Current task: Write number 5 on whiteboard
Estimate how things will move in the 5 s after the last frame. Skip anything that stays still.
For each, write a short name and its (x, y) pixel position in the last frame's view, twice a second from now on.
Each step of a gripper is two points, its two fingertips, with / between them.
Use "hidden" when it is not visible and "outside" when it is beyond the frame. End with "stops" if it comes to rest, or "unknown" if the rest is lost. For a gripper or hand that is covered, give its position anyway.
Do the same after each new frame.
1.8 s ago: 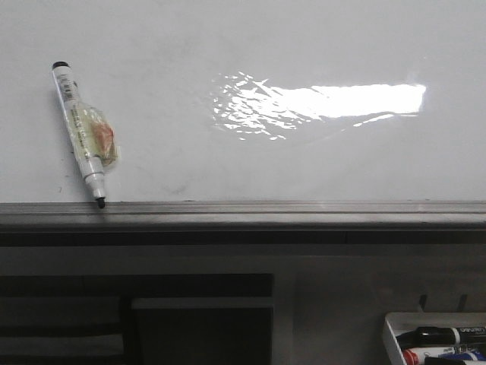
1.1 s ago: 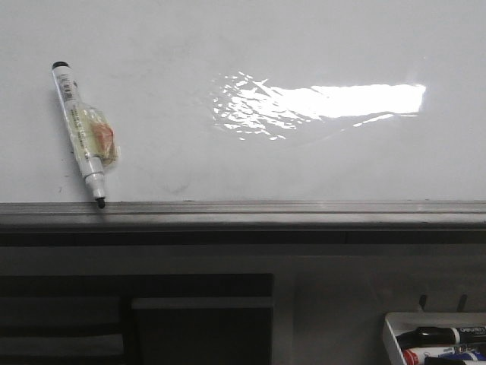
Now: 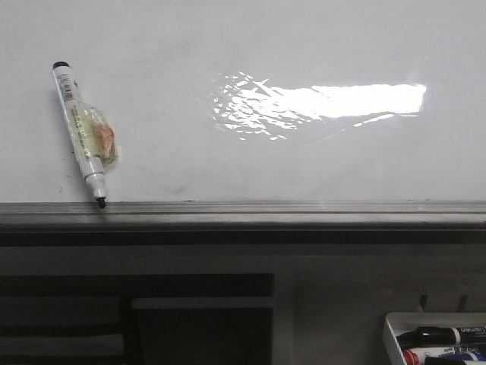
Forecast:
white marker with taped red magnet: (83, 133) (83, 133) (83, 133) (83, 133) (83, 133) (83, 133) (83, 133) (83, 133) (85, 132) (144, 117) (207, 103)
left gripper: outside outside outside outside outside outside (97, 131)/(53, 129) (116, 149)/(66, 125) (112, 159)/(68, 142) (149, 171)/(118, 161) (189, 164)/(168, 135)

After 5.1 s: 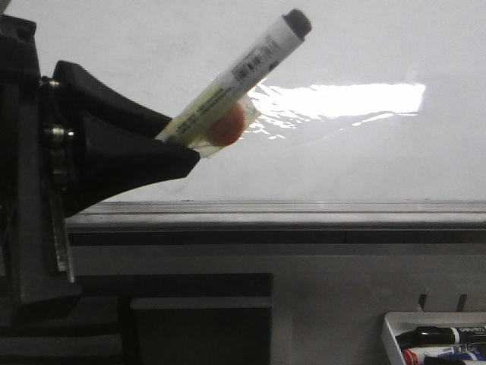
white marker with taped red magnet: (219, 101) (228, 102) (229, 99) (234, 101) (224, 44) (220, 33) (226, 69) (226, 42) (230, 31) (242, 34) (170, 70)
left gripper: (196, 161)/(176, 128) (207, 158)/(189, 123) (208, 156)/(189, 120) (178, 149)/(145, 87) (87, 78)/(58, 34) (23, 26)/(0, 0) (22, 24)/(0, 0) (22, 21)/(0, 0) (21, 17)/(0, 0) (45, 34)/(20, 9) (147, 113)/(107, 58)
right gripper: outside (252, 47)/(329, 65) (227, 73)/(269, 83) (224, 88)/(260, 95) outside outside (216, 55)/(245, 61) (216, 28)/(245, 34) (219, 18)/(248, 25) (233, 17)/(262, 23) (157, 47)/(197, 50)

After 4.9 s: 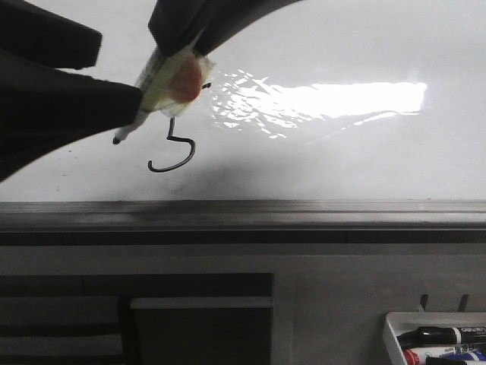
white marker with taped red magnet: (172, 65) (163, 91) (163, 81) (62, 43) (49, 90) (55, 100) (61, 110) (65, 116) stops
left gripper: (141, 103)/(99, 47) (172, 154)/(137, 103) (166, 143)/(134, 109) (86, 82)/(50, 72) (68, 128)/(43, 32) (62, 99)/(34, 47) (57, 69)/(25, 63) (53, 52)/(19, 72) outside outside outside
right gripper: (159, 42)/(197, 46) (150, 67)/(193, 67) (148, 62)/(192, 63) outside outside outside outside outside outside outside outside

